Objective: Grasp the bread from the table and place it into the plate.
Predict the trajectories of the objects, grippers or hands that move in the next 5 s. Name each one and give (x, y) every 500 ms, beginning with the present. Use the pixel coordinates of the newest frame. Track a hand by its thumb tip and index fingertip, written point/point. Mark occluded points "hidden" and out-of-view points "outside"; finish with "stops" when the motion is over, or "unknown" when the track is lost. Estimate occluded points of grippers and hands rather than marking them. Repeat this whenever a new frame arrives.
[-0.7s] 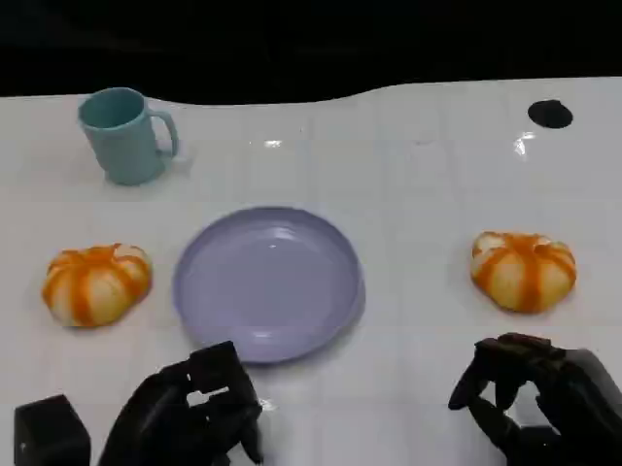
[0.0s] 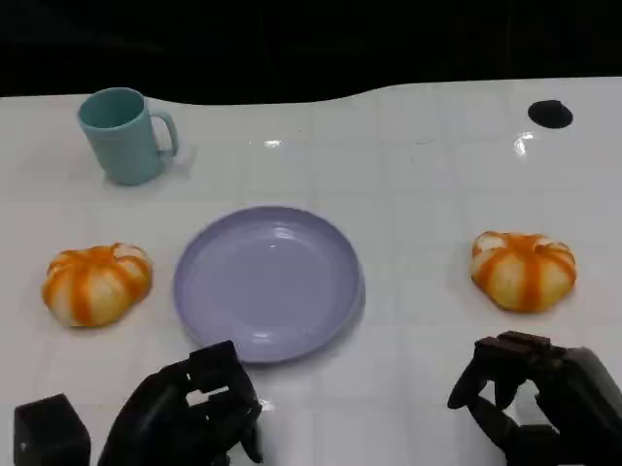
orange striped bread bun: (523, 272) (523, 272) (523, 272) (523, 272) (523, 272) (523, 272) (523, 272) (523, 272) (525, 268) (526, 256) (495, 238)
right robot hand: (468, 398)/(450, 406) (472, 379)/(450, 359) (477, 361)/(451, 313) (495, 342)/(472, 257) (524, 329)/(502, 224) (525, 319)/(498, 216) (519, 315)/(489, 220) (516, 315)/(488, 235) (514, 308)/(491, 248) (508, 300)/(492, 254) (477, 284)/(466, 240)

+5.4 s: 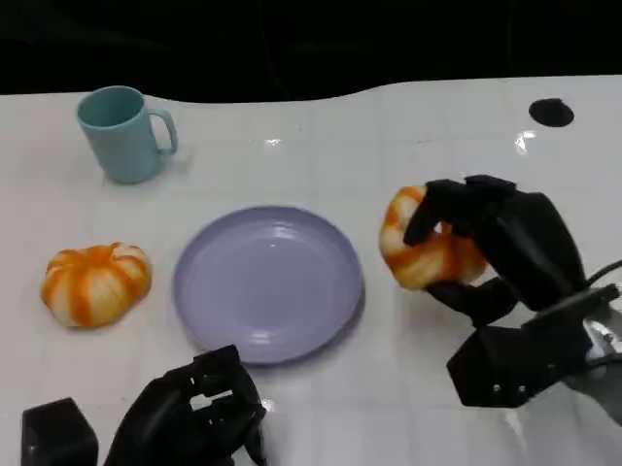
orange striped bread bun: (434, 237) (384, 244) (333, 252) (283, 259) (283, 275) (284, 291) stops
right robot hand: (426, 287)/(408, 242) (380, 293)/(355, 242) (335, 298)/(302, 243) (290, 304)/(249, 244) (305, 313)/(263, 237) (320, 321)/(278, 230) (378, 329)/(346, 291) (442, 350)/(416, 347) (487, 381)/(464, 390) (492, 395)/(471, 403) (489, 390)/(469, 397)

